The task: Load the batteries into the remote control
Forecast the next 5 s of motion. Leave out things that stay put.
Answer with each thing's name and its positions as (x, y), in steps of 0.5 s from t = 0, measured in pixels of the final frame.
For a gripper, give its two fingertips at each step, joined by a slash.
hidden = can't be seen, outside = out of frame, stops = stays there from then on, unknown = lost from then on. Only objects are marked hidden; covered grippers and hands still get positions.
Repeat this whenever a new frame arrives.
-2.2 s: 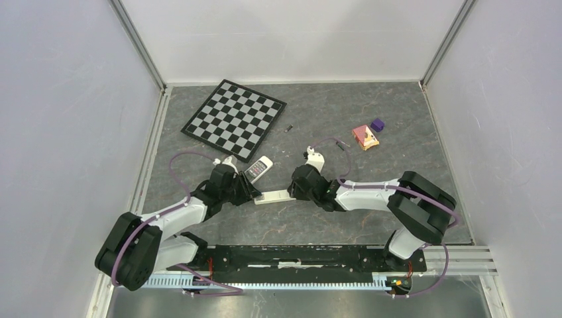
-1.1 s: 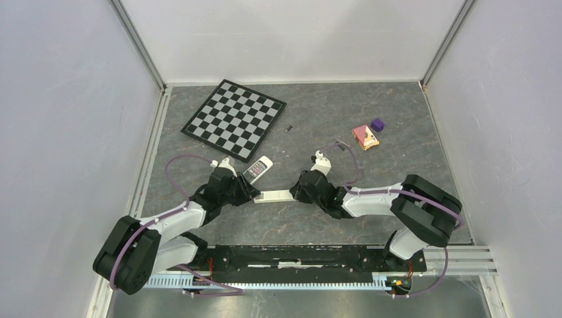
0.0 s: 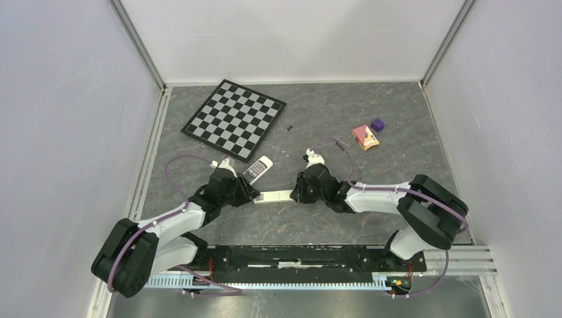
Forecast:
slim white remote control: (273, 197) (273, 197) (273, 197) (273, 197) (273, 197) (275, 193) (290, 188) (328, 181) (361, 174) stops
robot's left gripper: (254, 196)/(259, 194) (255, 196)/(259, 194) (255, 196)/(260, 194) (255, 195)/(260, 193) (244, 185)/(262, 178) (216, 177)/(236, 165) (218, 178)/(239, 168) (233, 175)/(254, 169) (243, 160)/(265, 159) (247, 170)/(268, 173) (258, 174)/(270, 177)
robot's right gripper: (293, 196)/(297, 196) (292, 193)/(300, 192) (292, 193)/(296, 193) (291, 194)/(295, 194) (286, 196)/(300, 182) (279, 206)/(282, 188) (299, 176)/(303, 171) (355, 172)/(363, 171) (354, 178)/(374, 179) (348, 167)/(370, 168) (343, 170)/(364, 171)

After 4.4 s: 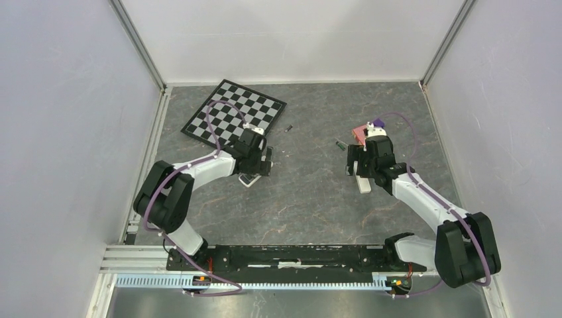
wide white remote control: (256, 172) (263, 174) (271, 175) (282, 175) (293, 176) (294, 174) (294, 172) (292, 173) (293, 184) stops
robot's left gripper: (245, 169)/(267, 171) (258, 174)/(271, 177) (273, 179)/(284, 183) (283, 180)/(293, 185) (279, 172)/(294, 183) (285, 173)/(293, 190) (289, 172)/(290, 175) (289, 173)/(291, 176) (292, 188)/(293, 190) (290, 191)/(290, 193) (289, 182)/(292, 195)
robot's right gripper: (348, 167)/(370, 168) (344, 169)/(365, 170) (316, 173)/(332, 173) (294, 172)/(305, 178) (297, 163)/(299, 165) (297, 162)/(299, 164) (294, 157)/(303, 170) (307, 158)/(319, 153) (310, 175)/(317, 157) (308, 186)/(311, 170) (304, 185)/(304, 184)

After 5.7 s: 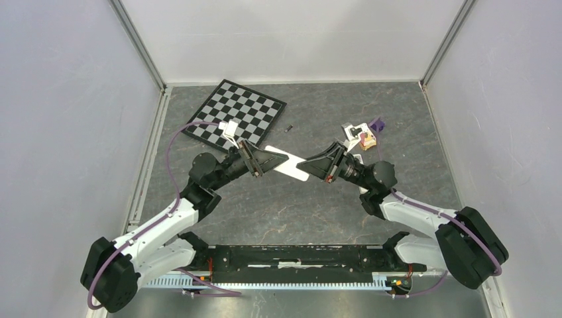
wide white remote control: (287, 163) (286, 157) (287, 160) (285, 160) (280, 153) (269, 157) (260, 162) (263, 166) (267, 169) (270, 172) (272, 173)
white battery cover: (302, 171) (301, 166) (302, 169) (301, 168) (300, 160) (303, 172) (307, 185) (315, 198) stops
robot's left gripper: (285, 155)/(287, 155) (285, 150)/(285, 149) (285, 151)/(285, 151) (281, 152)/(282, 151) (276, 146)/(277, 145) (272, 151)/(274, 150) (258, 156)/(261, 155) (264, 161)/(266, 161) (266, 163)/(269, 164) (269, 166)/(271, 168) (271, 167)/(272, 168)
robot's right gripper: (297, 163)/(297, 162) (295, 158)/(295, 156) (297, 162)/(297, 160) (296, 161)/(297, 159) (298, 154)/(300, 154) (298, 160)/(298, 161) (307, 184)/(307, 184) (313, 188)/(323, 187) (323, 149)/(335, 147) (335, 150)/(346, 145) (338, 144)/(344, 141)

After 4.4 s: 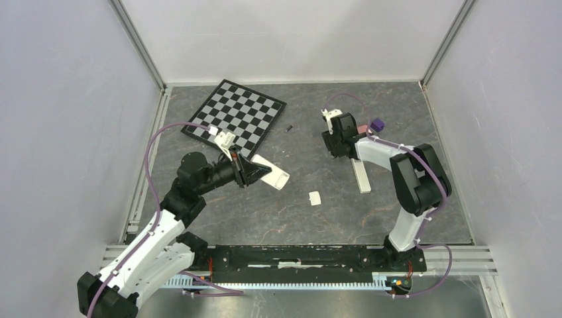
wide white remote control: (270, 172) (271, 173) (274, 170) (271, 161) (267, 156) (263, 151) (257, 153) (246, 163) (243, 164) (239, 164) (236, 164)
small dark green battery: hidden hidden (341, 146) (336, 142) (307, 152) (267, 164) (270, 236) hidden hidden hidden hidden
robot's left gripper: (269, 166)/(270, 167) (270, 167)/(272, 168) (272, 164)/(274, 165) (270, 155)/(271, 155) (264, 150)/(265, 150) (259, 145)/(259, 144) (254, 148)/(254, 146) (243, 158)/(245, 157) (240, 160)/(242, 158) (235, 161)/(237, 159) (233, 160)/(235, 158)
robot's right gripper: (334, 151)/(346, 146) (338, 145)/(345, 142) (341, 142)/(341, 142) (335, 135)/(335, 135) (309, 146)/(309, 146) (284, 135)/(284, 135) (282, 143)/(287, 143) (289, 227)/(295, 215) (290, 260)/(290, 250) (277, 261)/(276, 249) (276, 262)/(276, 254)

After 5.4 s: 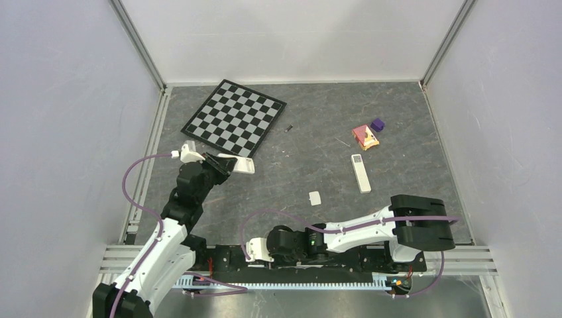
wide white remote control: (235, 164) (235, 164) (234, 163) (235, 164) (239, 164) (242, 163) (240, 163) (241, 163) (243, 167) (253, 186) (267, 194)
small dark green battery: hidden hidden hidden hidden hidden hidden hidden hidden hidden (301, 203) (288, 205)
robot's left gripper: (232, 160)/(234, 158) (230, 159)/(232, 157) (230, 159)/(232, 157) (230, 159)/(232, 157) (236, 161)/(238, 159) (240, 158)/(242, 158) (236, 158)/(238, 158) (237, 158)/(239, 158) (239, 161)/(241, 161) (250, 182)/(251, 180) (264, 191)/(266, 189)
robot's right gripper: (277, 261)/(276, 255) (276, 257)/(276, 255) (277, 255)/(277, 254) (282, 232)/(282, 232) (306, 199)/(306, 199) (307, 199)/(308, 198) (301, 204)/(308, 201) (302, 205)/(307, 202) (305, 205)/(305, 205) (301, 197)/(301, 197) (286, 198)/(286, 198)

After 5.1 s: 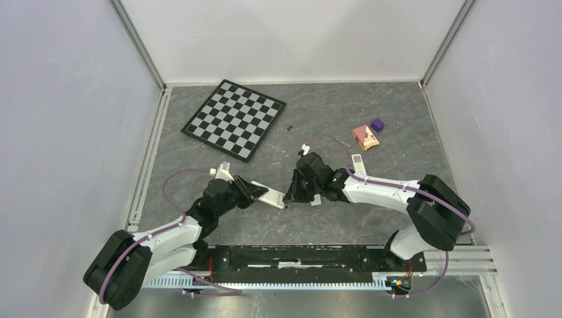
robot's right gripper: (285, 199)/(285, 199) (283, 199)/(283, 199) (281, 199)/(282, 200) (279, 198)/(282, 199) (279, 198)/(281, 199) (276, 197)/(279, 198) (275, 192)/(289, 197) (284, 191)/(301, 189) (292, 201)/(304, 199) stops

